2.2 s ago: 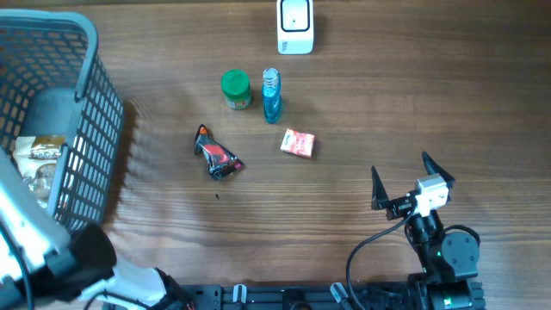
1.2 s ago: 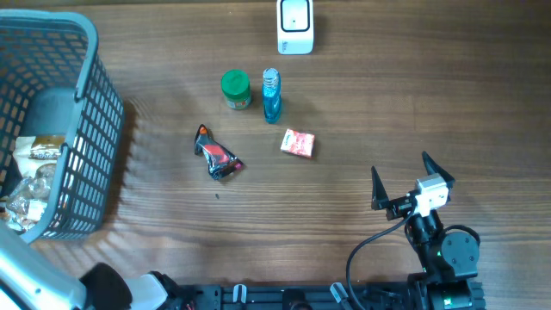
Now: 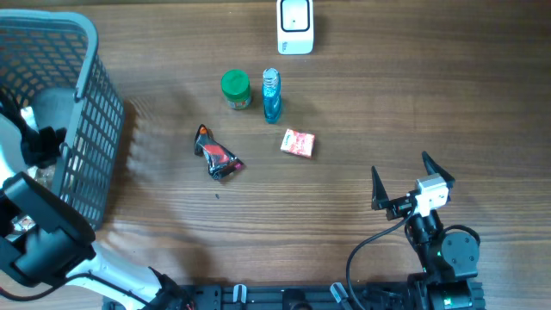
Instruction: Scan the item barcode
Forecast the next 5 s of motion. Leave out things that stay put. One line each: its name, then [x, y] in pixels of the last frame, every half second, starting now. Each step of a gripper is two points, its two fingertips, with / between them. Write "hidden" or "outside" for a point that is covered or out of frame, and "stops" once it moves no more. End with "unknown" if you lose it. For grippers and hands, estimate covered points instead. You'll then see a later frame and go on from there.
clear and brown snack pouch: [33, 183] [33, 181] [34, 177] [33, 177] [33, 177] [29, 165] [9, 76] [191, 102] [252, 132] [301, 149] [299, 115]
robot's left gripper: [24, 174]/[70, 156] [34, 182]/[50, 175] [37, 175]/[40, 174] [17, 163]/[63, 153] [34, 158]/[42, 157] [12, 137]/[14, 136] outside [197, 74]/[198, 73] [270, 131]/[272, 132] [304, 111]/[306, 111] [281, 94]/[282, 92]

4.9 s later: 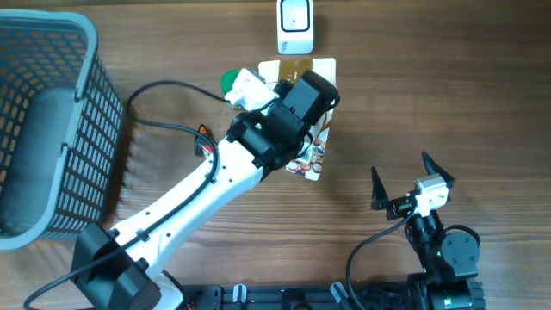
clear and brown snack pouch: [301, 116] [288, 108] [287, 108] [275, 105] [288, 108] [307, 114] [313, 117] [315, 118] [324, 114] [331, 107] [336, 97]
robot's left gripper: [283, 95]/[284, 93] [269, 89]/[270, 87] [266, 90]/[267, 88] [258, 85]/[259, 83] [270, 89]/[271, 87] [292, 94]/[293, 92] [299, 98]/[300, 96] [301, 98]/[302, 96] [290, 102]/[317, 65] [185, 75]/[224, 41] [178, 86]/[218, 53]
robot's right gripper: [374, 167]/[421, 153] [374, 167]/[421, 153] [353, 169]/[373, 172] [326, 142]/[348, 145] [331, 125]/[339, 124] [329, 121]/[333, 122] [330, 116]/[332, 116] [329, 112]/[330, 111] [331, 109]/[331, 108] [358, 61]/[358, 61] [369, 60]/[370, 61]

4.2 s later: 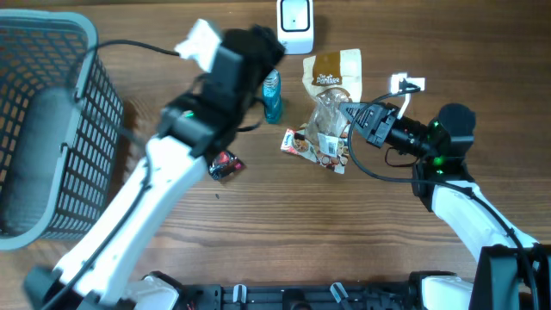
clear and brown snack pouch: [328, 112] [333, 102] [338, 92] [316, 59] [300, 57] [304, 70] [311, 80] [311, 80] [304, 79] [313, 71] [341, 24]
robot's left gripper: [237, 69]/[267, 32] [180, 80]/[221, 47] [180, 92]/[221, 60] [180, 96]/[221, 64] [184, 102]/[222, 69] [185, 105]/[223, 71] [185, 105]/[223, 71] [183, 108]/[222, 75] [183, 111]/[221, 78] stops
robot's right gripper: [342, 106]/[343, 106] [375, 35]/[376, 36] [357, 58]/[358, 59] [344, 69]/[344, 71] [326, 51]/[326, 52] [339, 82]/[339, 82] [343, 64]/[366, 80] [328, 66]/[355, 79] [316, 74]/[323, 84] [328, 79]/[330, 81] [389, 31]/[394, 30]

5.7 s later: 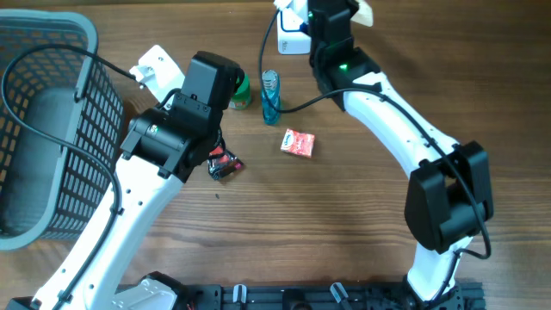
clear and brown snack pouch: [336, 9] [312, 16] [295, 25] [306, 18] hidden [474, 73] [475, 75] [500, 95] [506, 105] [515, 110] [515, 110]
robot's left gripper: [165, 107]/[204, 73] [165, 107]/[204, 72] [165, 107]/[204, 72] [164, 107]/[203, 72] [164, 108]/[203, 73] [166, 108]/[204, 73] [166, 108]/[205, 73] [150, 118]/[191, 83] [117, 129]/[161, 93] [98, 134]/[141, 92] [52, 186]/[96, 138]
robot's right gripper: outside [299, 5]/[301, 2] [284, 26]/[287, 22] [290, 18]/[293, 15] outside [488, 57]/[493, 60] [490, 67]/[494, 70] [508, 84]/[512, 87] [546, 120]/[549, 123] [534, 88]/outside [293, 104]/[329, 76]

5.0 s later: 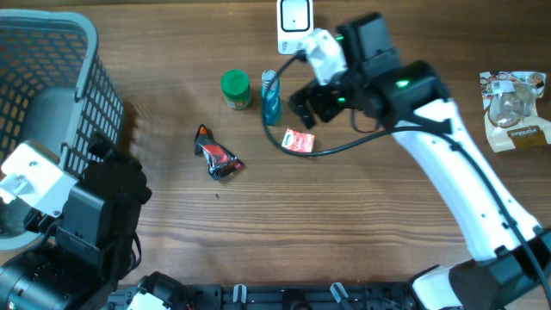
blue mouthwash bottle: [271, 96] [271, 96] [272, 97] [272, 103] [268, 133] [270, 133] [274, 127] [274, 125] [266, 122] [282, 111] [298, 100]
robot's right gripper: [293, 104]/[329, 76] [256, 102]/[277, 67] [257, 90]/[267, 74] [261, 85]/[268, 75] [260, 113]/[265, 103] [251, 133]/[251, 123] [277, 94]/[273, 86] [272, 93]/[276, 85] [267, 94]/[266, 84] [271, 79]/[267, 67] [270, 63]/[273, 55]

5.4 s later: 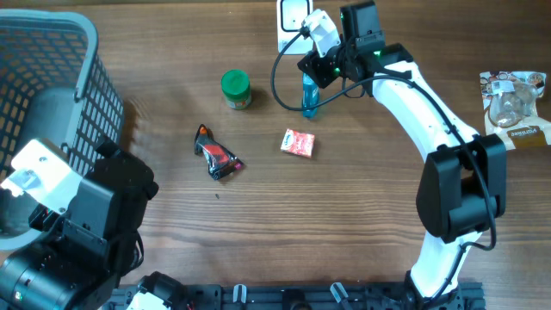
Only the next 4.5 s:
blue mouthwash bottle: [311, 90] [316, 90] [321, 89] [321, 89] [288, 90] [282, 90] [279, 90] [277, 91] [280, 90] [282, 89]
robot's left gripper: [57, 187]/[103, 141] [57, 187]/[104, 141] [55, 192]/[103, 146] [55, 193]/[103, 147] [63, 188]/[112, 144] stops
robot's right gripper: [301, 65]/[310, 59] [301, 80]/[322, 46] [321, 62]/[364, 67] [321, 106]/[330, 63] [321, 99]/[326, 60] [292, 88]/[308, 55] [281, 105]/[295, 76] [285, 117]/[297, 86] [285, 111]/[294, 89] [293, 105]/[305, 82]

